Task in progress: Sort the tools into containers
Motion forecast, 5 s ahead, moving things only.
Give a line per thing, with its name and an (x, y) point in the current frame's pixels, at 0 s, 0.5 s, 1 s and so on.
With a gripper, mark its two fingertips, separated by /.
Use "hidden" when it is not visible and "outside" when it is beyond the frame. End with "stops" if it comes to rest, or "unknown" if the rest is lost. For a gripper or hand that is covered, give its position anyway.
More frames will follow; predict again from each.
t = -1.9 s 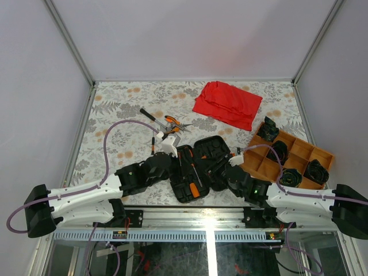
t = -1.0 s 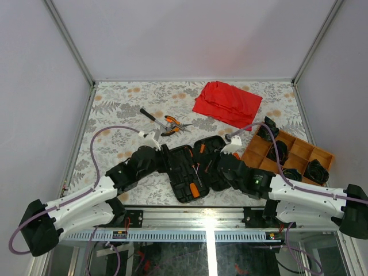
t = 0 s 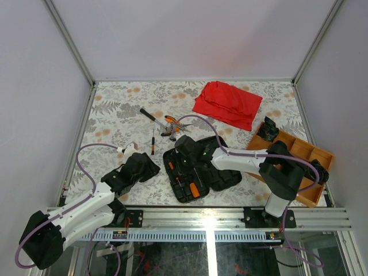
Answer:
robot's left gripper: (152, 171)/(158, 167) (155, 171)/(161, 168) (154, 172)/(161, 167) (154, 172)/(161, 167) (155, 171)/(163, 167) (160, 174)/(166, 170) (163, 172)/(167, 170) (166, 170)/(167, 170) stops
robot's right gripper: (175, 172)/(175, 172) (174, 167)/(174, 167) (173, 165)/(173, 165) (172, 165)/(173, 164) (172, 164)/(175, 163) (172, 164)/(173, 164) (172, 167)/(173, 167) (172, 167)/(172, 167) (172, 168)/(172, 168) stops

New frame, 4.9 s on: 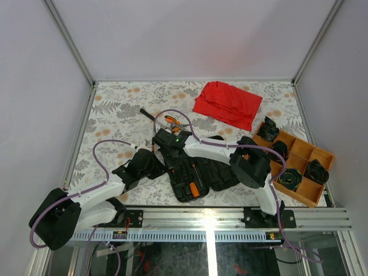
robot's left gripper: (168, 170)/(169, 170) (168, 170)/(169, 170) (168, 170)/(168, 170) (168, 170)/(168, 169) (166, 171)/(168, 170) (161, 156)/(166, 154) (148, 150)/(154, 147) (150, 149)/(156, 147) (148, 148)/(153, 147) (150, 148)/(151, 148) (158, 135)/(158, 135)
robot's right gripper: (173, 170)/(173, 170) (174, 171)/(174, 171) (173, 170)/(173, 170) (167, 164)/(170, 162) (184, 165)/(187, 163) (192, 165)/(195, 163) (201, 159)/(207, 156) (204, 164)/(210, 162) (202, 166)/(208, 164) (202, 167)/(208, 164) (208, 154)/(217, 149)

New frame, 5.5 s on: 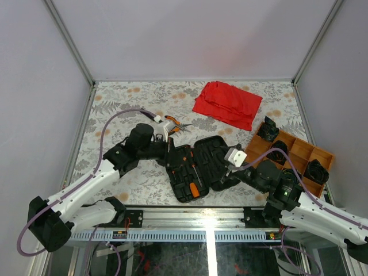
small orange and black screwdriver: (168, 144) (180, 155) (188, 163) (191, 164) (198, 165) (195, 167) (194, 167) (195, 166) (197, 161) (189, 164) (182, 167)
robot's left gripper: (184, 161)/(185, 162) (194, 179)/(195, 179) (197, 183)/(198, 183) (192, 168)/(198, 172) (184, 156)/(192, 158) (190, 151)/(192, 151) (191, 151)/(192, 152) (192, 152)/(193, 152) (178, 153)/(186, 152) (160, 166)/(168, 163) (162, 175)/(167, 173)
robot's right gripper: (208, 165)/(218, 148) (204, 183)/(202, 168) (203, 181)/(201, 174) (203, 172)/(203, 171) (196, 163)/(196, 162) (192, 164)/(193, 164) (193, 167)/(199, 159) (195, 165)/(196, 164) (198, 161)/(199, 160) (189, 165)/(190, 165) (178, 168)/(179, 168)

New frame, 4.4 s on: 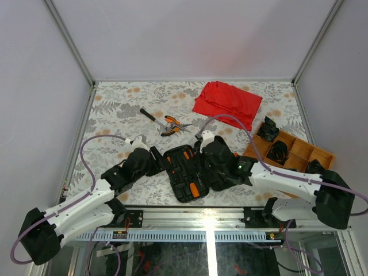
small orange and black screwdriver: (190, 164) (183, 167) (179, 168) (178, 166) stops
robot's left gripper: (161, 165)/(169, 162) (161, 174)/(167, 172) (165, 175)/(170, 173) (167, 175)/(171, 173) (168, 175)/(171, 173) (169, 174)/(172, 173) (169, 174)/(172, 173) (170, 174)/(172, 174) (170, 174)/(172, 174) (171, 174)/(172, 173) (164, 173)/(168, 171)
robot's right gripper: (191, 165)/(191, 164) (178, 168)/(179, 167) (179, 169)/(179, 169) (178, 166)/(179, 166) (178, 163)/(183, 162) (179, 164)/(180, 164) (179, 165)/(179, 165) (179, 167)/(179, 167) (180, 168)/(180, 168) (180, 168)/(180, 168) (178, 151)/(182, 149)

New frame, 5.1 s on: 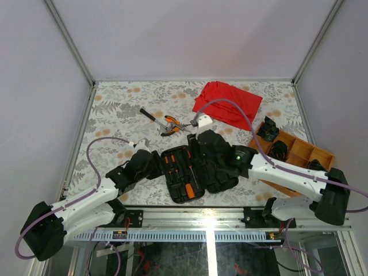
orange and silver utility knife: (177, 125) (177, 125) (177, 125) (177, 125) (177, 125) (177, 125) (177, 125) (177, 126) (182, 127) (194, 130) (203, 148)
robot's left gripper: (163, 170)/(169, 167) (156, 152)/(165, 149) (149, 145)/(158, 141) (154, 140)/(162, 136) (141, 127)/(151, 124) (141, 138)/(150, 135) stops
robot's right gripper: (188, 148)/(196, 144) (210, 162)/(221, 158) (215, 165)/(226, 161) (211, 165)/(222, 161) (191, 142)/(200, 136) (181, 131)/(187, 125) (178, 131)/(183, 125) (181, 131)/(183, 129) (184, 128)/(185, 127) (197, 136)/(198, 136) (212, 160)/(213, 159)

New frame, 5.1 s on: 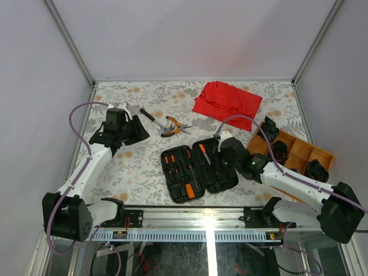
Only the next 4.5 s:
orange and silver utility knife: (205, 155) (206, 162) (203, 163) (203, 165) (203, 166) (203, 166) (203, 166) (201, 165) stops
robot's right gripper: (211, 166)/(212, 166) (209, 174)/(210, 174) (207, 175)/(208, 175) (206, 172)/(210, 172) (204, 164)/(205, 164) (206, 166)/(206, 166) (204, 166)/(204, 166) (204, 166)/(204, 166) (200, 165)/(200, 165) (200, 151)/(206, 149)

